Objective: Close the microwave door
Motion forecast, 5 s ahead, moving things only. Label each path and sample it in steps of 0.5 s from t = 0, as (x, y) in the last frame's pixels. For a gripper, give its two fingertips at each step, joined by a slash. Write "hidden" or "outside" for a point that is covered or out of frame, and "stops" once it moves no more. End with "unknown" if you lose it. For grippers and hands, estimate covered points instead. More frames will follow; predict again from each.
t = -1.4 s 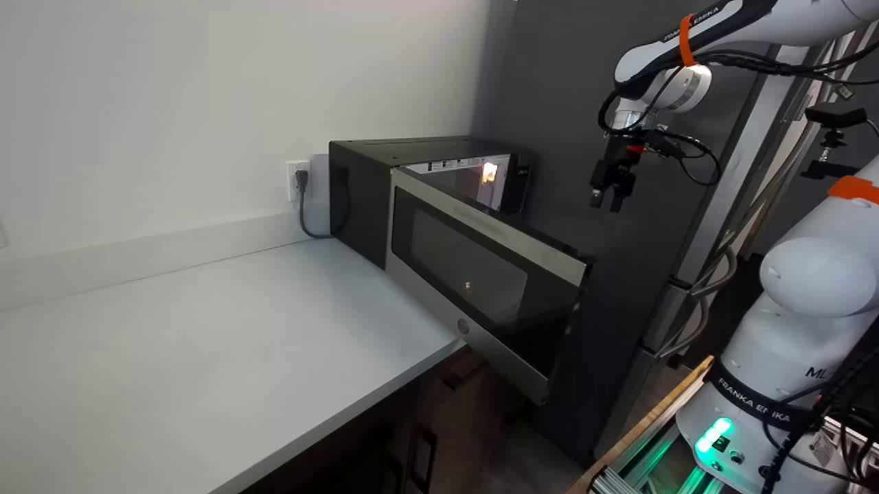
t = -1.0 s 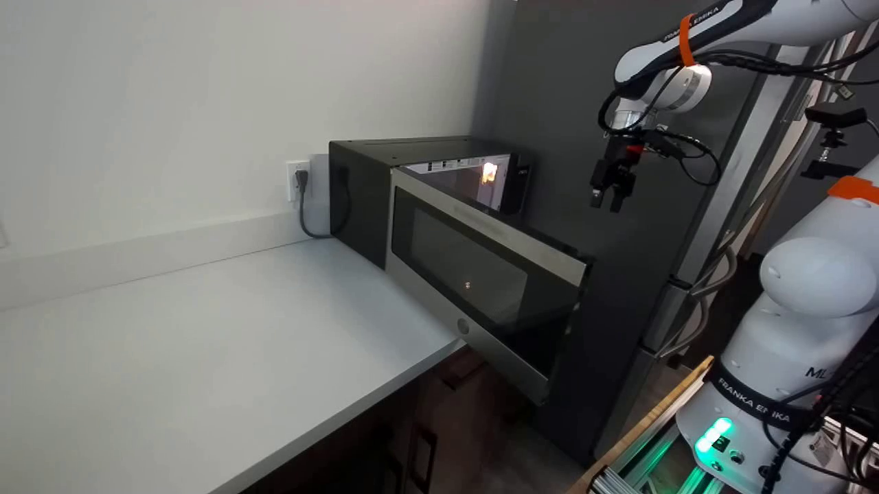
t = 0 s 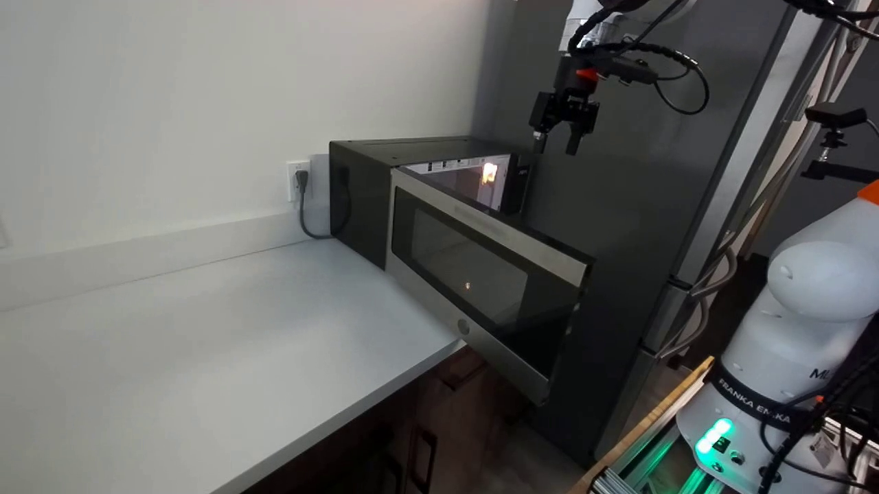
microwave door: (478, 276) (478, 276) (478, 276) (478, 276) (478, 276) (486, 271) (496, 245) (482, 224) (462, 214) stops
gripper: (569, 153)/(539, 153) (528, 158)/(507, 158) (492, 188)/(491, 188) (472, 215)/(471, 215) (458, 213)/(458, 213) (471, 212)/(471, 212) (494, 199)/(493, 199) (515, 214)/(514, 214) (532, 205)/(532, 205) (520, 198)/(520, 198) (511, 194)/(511, 194)

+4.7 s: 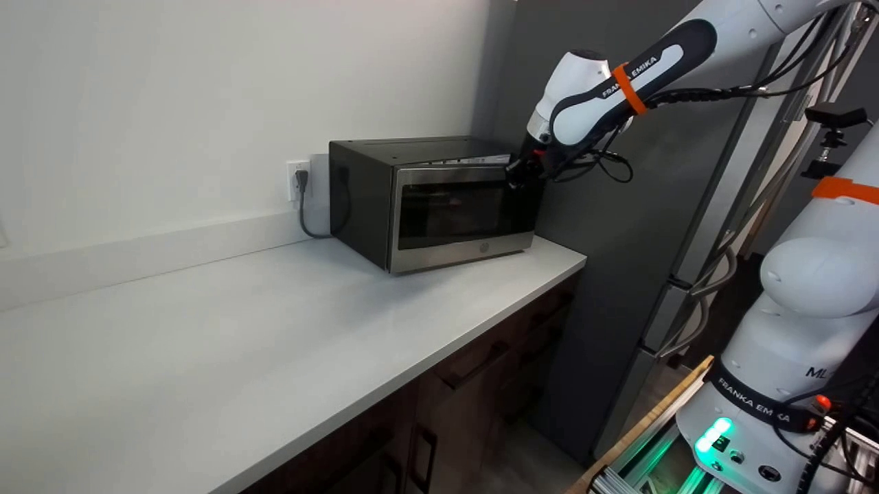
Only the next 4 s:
gripper: (511, 193)/(511, 193) (516, 191)/(516, 191) (516, 182)/(516, 182) (514, 181)/(514, 181) (507, 181)/(507, 181) (505, 177)/(505, 177) (505, 177)/(505, 178) (515, 184)/(502, 186) (540, 176)/(517, 184)

